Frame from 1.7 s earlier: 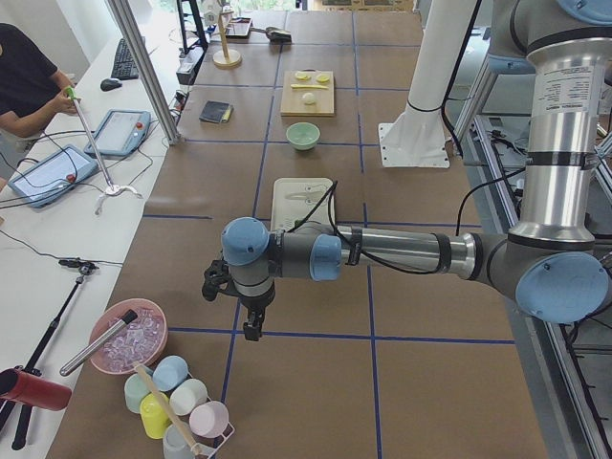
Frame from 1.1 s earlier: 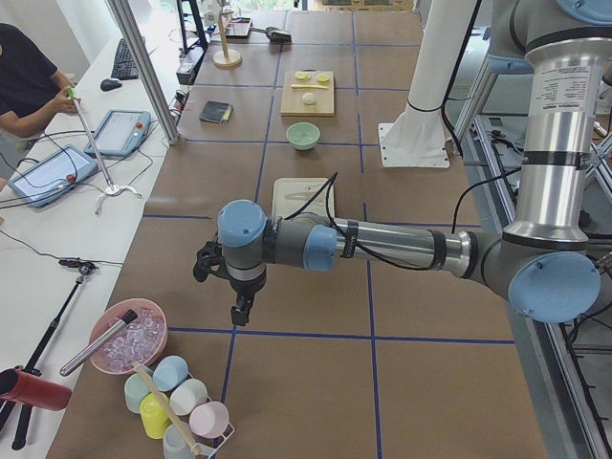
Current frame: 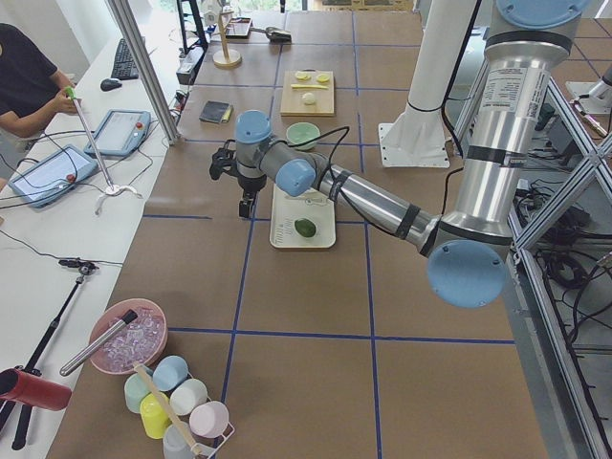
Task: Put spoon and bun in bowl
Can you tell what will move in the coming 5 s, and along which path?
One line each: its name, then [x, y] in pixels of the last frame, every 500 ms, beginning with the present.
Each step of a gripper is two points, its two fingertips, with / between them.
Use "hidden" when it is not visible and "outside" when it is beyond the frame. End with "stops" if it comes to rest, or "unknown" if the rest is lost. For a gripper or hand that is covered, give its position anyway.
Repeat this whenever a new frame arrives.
white spoon: [302, 196] [302, 196] [302, 196] [302, 196] [302, 196] [304, 196] [305, 194] [304, 173] [299, 153] [291, 134] hidden
robot's left gripper: [248, 216]/[257, 192] [270, 201]/[274, 179] [290, 198]/[290, 179] [293, 202]/[294, 184] [296, 205]/[296, 190] [296, 203]/[297, 192] [297, 198]/[297, 194] [298, 181]/[299, 178] [290, 155]/[290, 151] [283, 136]/[283, 133] [281, 130]/[280, 127]
robot's right gripper: [286, 14]/[287, 9] [274, 26]/[278, 20] [274, 37]/[277, 32] [276, 47]/[280, 42] [280, 52]/[284, 48] [280, 55]/[284, 50] [280, 58]/[284, 52] [287, 76]/[291, 68] [302, 94]/[305, 83] [311, 101]/[313, 90] [313, 105]/[314, 95]

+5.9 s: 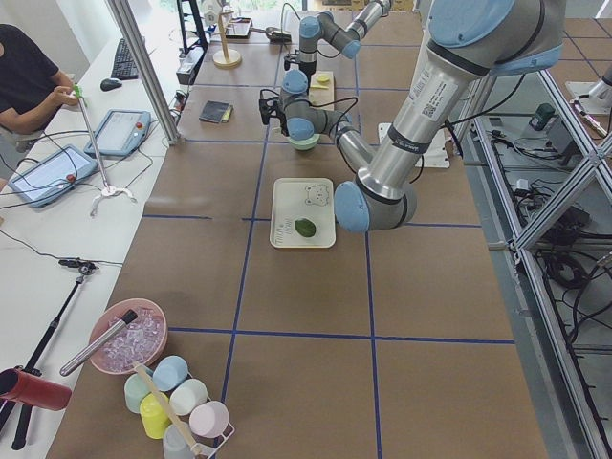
robot's left gripper: [284, 133]/[283, 129] [287, 132]/[287, 129] [286, 130]/[284, 124] [285, 137]/[280, 117] [283, 143]/[280, 123] [268, 152]/[269, 131] [248, 162]/[251, 141] [232, 189]/[240, 169] [218, 231]/[231, 209] [217, 288]/[232, 260] [245, 328]/[256, 295]
robot's right gripper: [307, 101]/[308, 94] [307, 98]/[307, 97] [303, 93]/[303, 92] [302, 92]/[302, 91] [303, 99]/[303, 98] [305, 114]/[306, 113] [306, 124]/[306, 122] [305, 125]/[306, 117] [302, 110]/[303, 100] [296, 73]/[294, 60] [290, 38]/[288, 27]

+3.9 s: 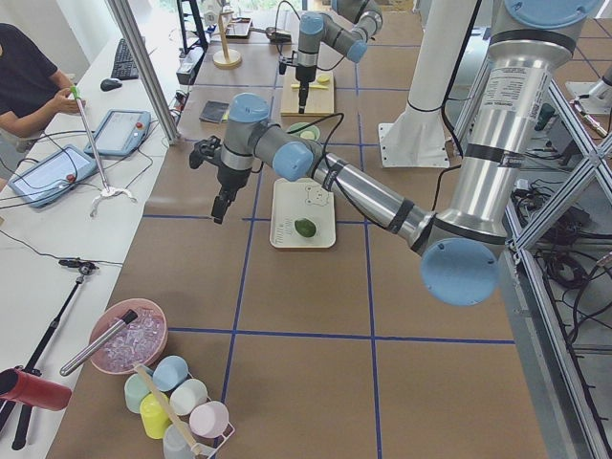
robot's left gripper: [218, 223]/[231, 203] [216, 280]/[231, 253] [240, 325]/[253, 292] [266, 339]/[274, 305] [271, 342]/[278, 307] stops
robot's right gripper: [302, 114]/[303, 104] [297, 78]/[296, 65] [290, 42]/[288, 31] [295, 17]/[293, 9] [304, 5]/outside stops

